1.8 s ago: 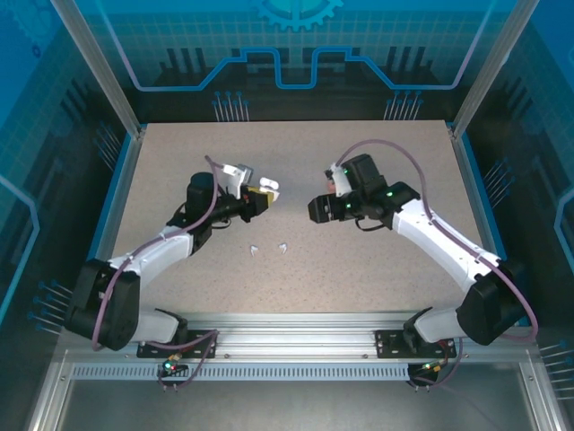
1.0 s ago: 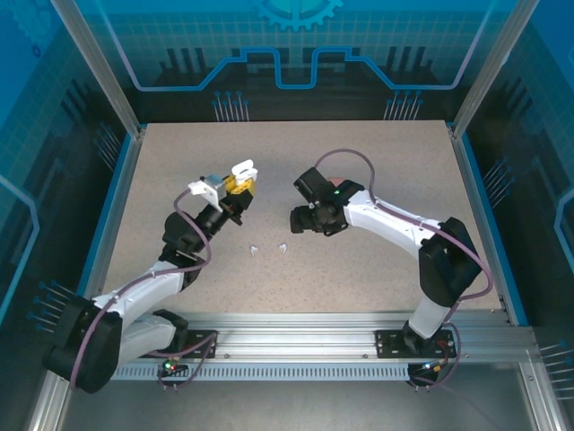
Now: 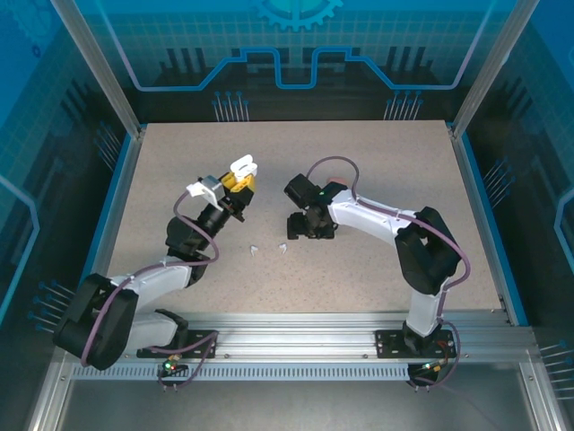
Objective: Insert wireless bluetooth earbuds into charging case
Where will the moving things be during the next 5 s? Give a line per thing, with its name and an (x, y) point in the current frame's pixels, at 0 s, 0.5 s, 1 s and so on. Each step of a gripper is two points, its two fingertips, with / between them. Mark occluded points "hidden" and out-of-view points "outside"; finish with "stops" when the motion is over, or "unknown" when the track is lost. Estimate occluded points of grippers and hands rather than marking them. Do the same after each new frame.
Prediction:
white earbud charging case: (243, 168) (244, 165) (245, 163) (245, 162) (246, 162) (246, 162) (245, 162) (247, 163) (254, 163) (259, 163) (262, 163)
white wireless earbud: (283, 248) (283, 248) (283, 248) (284, 248) (285, 247) (286, 247) (292, 248) (300, 226) hidden hidden (287, 139)
robot's left gripper: (244, 168)/(250, 172) (245, 169)/(250, 172) (246, 164)/(251, 169) (245, 161)/(251, 166) (245, 161)/(251, 166) (245, 161)/(251, 166) (245, 161)/(251, 166) (247, 163)/(252, 168) (253, 161)/(259, 168) (259, 160)/(264, 166) (263, 162)/(268, 168)
robot's right gripper: (296, 232)/(320, 233) (288, 235)/(310, 235) (283, 239)/(302, 237) (277, 241)/(294, 239) (281, 243)/(295, 241) (282, 243)/(293, 243) (285, 243)/(292, 242) (300, 220)/(307, 220) (319, 158)/(328, 157) (308, 129)/(317, 127) (283, 143)/(290, 137)

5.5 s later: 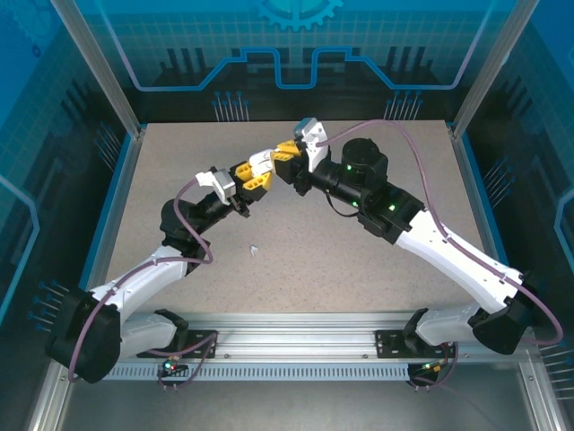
white earbud charging case: (262, 163) (262, 161) (262, 160) (262, 159) (263, 158) (263, 158) (264, 158) (265, 159) (266, 158) (267, 157) (260, 150)
robot's right gripper: (275, 150)/(281, 144) (275, 149)/(281, 143) (273, 149)/(278, 144) (274, 146)/(280, 141) (274, 148)/(279, 143) (274, 149)/(279, 144) (272, 154)/(279, 148) (269, 157)/(283, 145) (267, 149)/(290, 132) (280, 138)/(305, 127) (306, 205)/(330, 207)

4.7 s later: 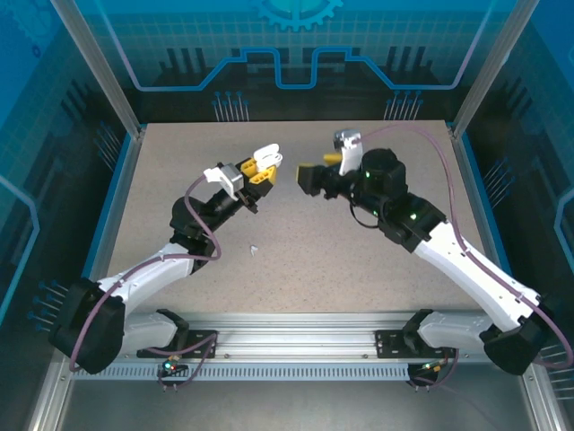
white earbud charging case: (267, 157) (256, 145) (244, 132) (233, 124) (228, 121) (225, 120) (225, 121) (226, 122) (231, 127) (244, 132) (265, 137)
white wireless earbud: (274, 158) (262, 145) (250, 132) (240, 123) (234, 120) (232, 119) (231, 120) (232, 121) (237, 127) (251, 133) (271, 138)
robot's left gripper: (267, 157)/(272, 162) (262, 152)/(268, 157) (245, 134)/(251, 138) (233, 125)/(240, 128) (226, 122)/(233, 125) (224, 121)/(231, 124) (225, 122)/(232, 125) (225, 123)/(232, 126) (226, 126)/(233, 130) (254, 142)/(260, 147) (282, 153)/(287, 159)
robot's right gripper: (301, 160)/(326, 155) (293, 224)/(317, 228) (257, 235)/(278, 242) (251, 242)/(268, 247) (249, 243)/(264, 247) (253, 245)/(263, 247) (254, 245)/(263, 247) (257, 246)/(262, 246) (270, 229)/(276, 230) (319, 170)/(325, 172) (334, 124)/(339, 125)

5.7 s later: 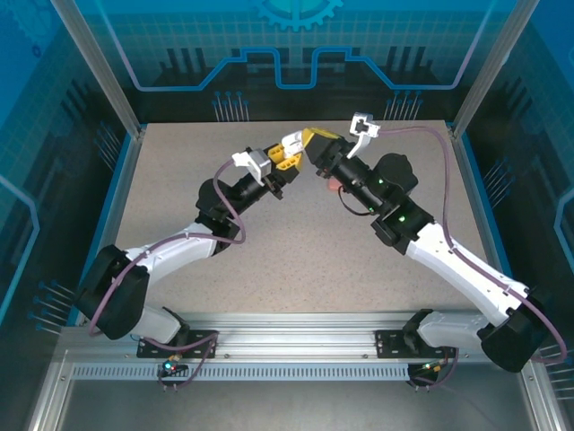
white wireless earbud: (300, 136) (285, 142) (283, 146) (284, 148) (285, 149) (286, 151) hidden hidden hidden (286, 155) (288, 154)
robot's right gripper: (310, 128)/(314, 128) (297, 132)/(300, 132) (295, 133)/(299, 133) (296, 135)/(300, 135) (296, 137)/(300, 137) (296, 139)/(300, 140) (293, 138)/(300, 140) (292, 136)/(304, 139) (292, 134)/(304, 137) (291, 129)/(305, 132) (293, 122)/(307, 125)

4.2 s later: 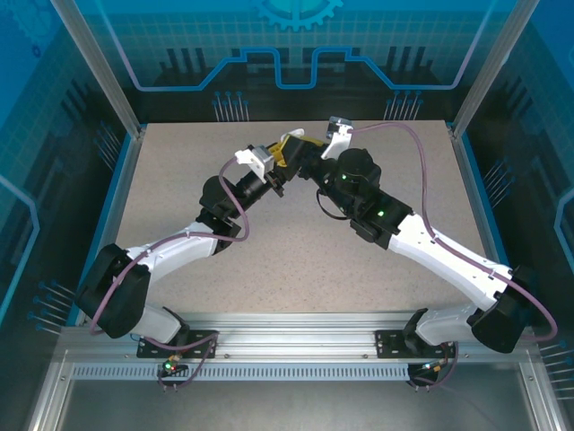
white earbud charging case: (292, 144) (291, 145) (291, 149) (292, 154) (293, 156) (293, 156) (293, 156) (289, 155) (279, 152) (274, 153) (253, 145)
white wireless earbud: hidden hidden (297, 148) (300, 153) (300, 155) (300, 155) (300, 155) (295, 154) (286, 152) (280, 153) (260, 145)
white wireless earbud: hidden (286, 155) (290, 154) (291, 157) (292, 160) (292, 160) (293, 160) (310, 179) (333, 206) hidden (356, 236)
robot's left gripper: (293, 142)/(298, 147) (292, 141)/(298, 146) (292, 146)/(298, 151) (292, 152)/(298, 157) (293, 155)/(298, 160) (293, 156)/(299, 161) (294, 157)/(299, 162) (290, 154)/(296, 159) (277, 152)/(283, 156) (272, 154)/(278, 158) (250, 146)/(257, 149)
robot's right gripper: (291, 133)/(304, 137) (291, 122)/(305, 125) (304, 129)/(318, 131) (302, 157)/(314, 158) (296, 160)/(306, 162) (295, 162)/(303, 163) (295, 161)/(299, 162) (326, 167)/(329, 167) (344, 229)/(347, 230) (359, 241)/(362, 242) (359, 234)/(362, 233)

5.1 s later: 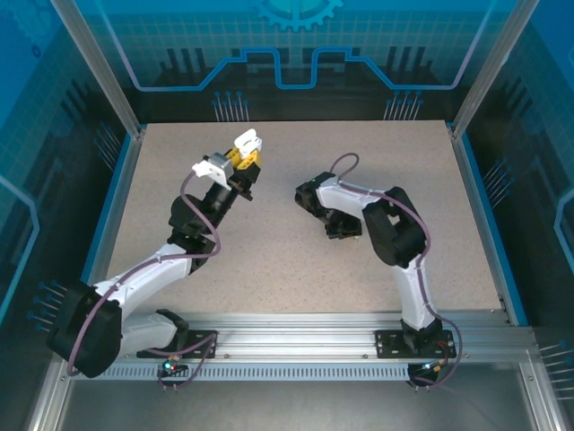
white earbud charging case: (248, 143) (248, 146) (253, 150) (263, 151) (265, 151) (267, 151) (269, 152) stops
white wireless earbud: (255, 143) (254, 146) (259, 150) (269, 151) (272, 152) (273, 152) (276, 152) stops
robot's left gripper: (247, 145)/(254, 148) (246, 148)/(253, 152) (251, 152)/(258, 155) (262, 153)/(268, 157) (264, 152)/(270, 156) (266, 151)/(272, 155) (268, 153)/(274, 157) stops
robot's right gripper: (357, 233)/(360, 232) (336, 229)/(346, 226) (335, 220)/(362, 223) (328, 223)/(352, 230) (327, 226)/(351, 233) (331, 229)/(355, 235) (331, 225)/(352, 228) (337, 230)/(355, 232) (341, 233)/(356, 234) (344, 233)/(354, 234) (344, 232)/(351, 233)

